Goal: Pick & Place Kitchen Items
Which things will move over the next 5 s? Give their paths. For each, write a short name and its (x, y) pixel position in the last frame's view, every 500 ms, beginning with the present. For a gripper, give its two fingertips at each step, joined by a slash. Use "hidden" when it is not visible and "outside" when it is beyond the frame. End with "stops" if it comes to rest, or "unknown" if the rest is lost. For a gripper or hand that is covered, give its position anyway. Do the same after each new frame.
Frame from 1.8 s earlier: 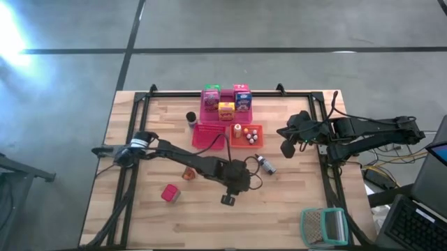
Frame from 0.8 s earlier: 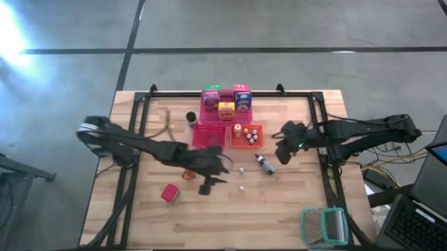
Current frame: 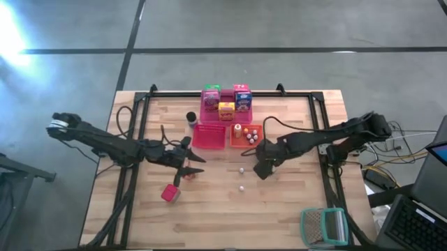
dark bottle with white cap: hidden (265, 165) (265, 165) (264, 164) (261, 163) (258, 161) (262, 162) (259, 164) (258, 165) stops
robot's right gripper: (261, 167)/(266, 162) (257, 164)/(264, 157) (261, 166)/(266, 160) (260, 167)/(265, 162) (258, 168)/(262, 165) (249, 162)/(252, 158) (258, 159)/(261, 156) (254, 161)/(258, 158) (249, 168)/(254, 162) (250, 165)/(255, 157) (252, 151)/(255, 145)

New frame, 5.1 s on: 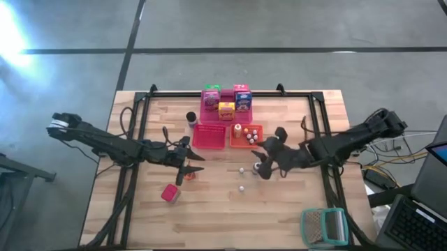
robot's left gripper: (205, 160)/(204, 168) (204, 158)/(204, 167) (200, 147)/(201, 155) (198, 144)/(200, 152) stops
robot's right gripper: (252, 151)/(255, 144) (245, 163)/(246, 159) (240, 174)/(241, 168) (240, 177)/(241, 169) (239, 175)/(241, 168) (240, 173)/(241, 165) (241, 173)/(243, 166) (241, 174)/(242, 167) (240, 174)/(241, 169) (240, 172)/(240, 170) (238, 170)/(238, 168)

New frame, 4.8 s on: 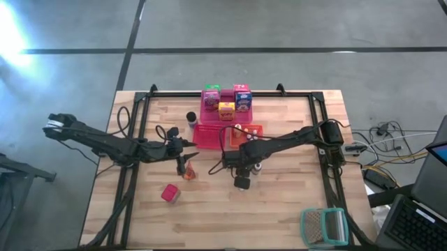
small white-capped dropper bottle: (251, 142) hidden hidden hidden hidden hidden (242, 142) stops
robot's right gripper: (240, 172)/(240, 170) (241, 155)/(241, 153) (250, 136)/(251, 134) (254, 139)/(255, 137) (254, 140)/(255, 138) (253, 142)/(254, 140) (253, 141)/(254, 139) (254, 143)/(256, 141) (254, 143)/(256, 140) (250, 141)/(253, 136) (249, 146)/(250, 143)

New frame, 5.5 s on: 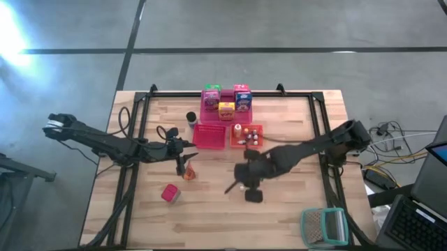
robot's right gripper: (242, 180)/(242, 177) (240, 192)/(240, 186) (241, 194)/(241, 185) (241, 192)/(241, 186) (242, 191)/(242, 188) (240, 192)/(240, 188) (238, 194)/(238, 188) (239, 192)/(239, 190) (236, 186)/(235, 184) (238, 154)/(238, 151) (244, 136)/(245, 133)

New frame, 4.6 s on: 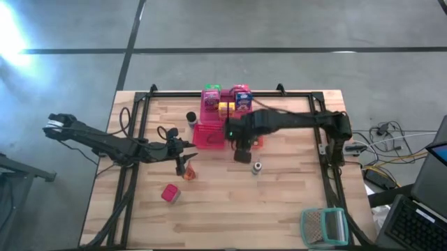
robot's right gripper: (239, 146)/(239, 144) (245, 138)/(245, 135) (246, 142)/(247, 139) (248, 141)/(249, 138) (248, 140)/(248, 139) (249, 147)/(249, 146) (259, 168)/(260, 165) (258, 171)/(259, 164) (258, 168)/(260, 161) (257, 168)/(258, 163) (257, 166)/(258, 165)

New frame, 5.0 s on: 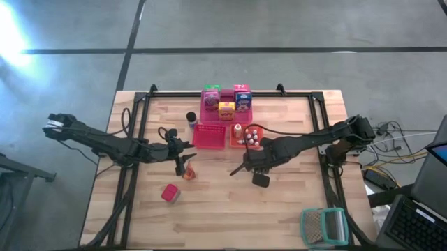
dark bottle with white cap: (256, 169) (250, 161) (243, 146) (240, 138) stops
robot's right gripper: (257, 166)/(258, 165) (253, 162)/(254, 161) (244, 143)/(245, 142) (245, 134)/(245, 133) (241, 135)/(241, 134) (241, 138)/(241, 137) (241, 140)/(242, 134) (254, 135)/(255, 130) (277, 127)/(277, 127) (298, 129)/(298, 129) (306, 131)/(306, 131)

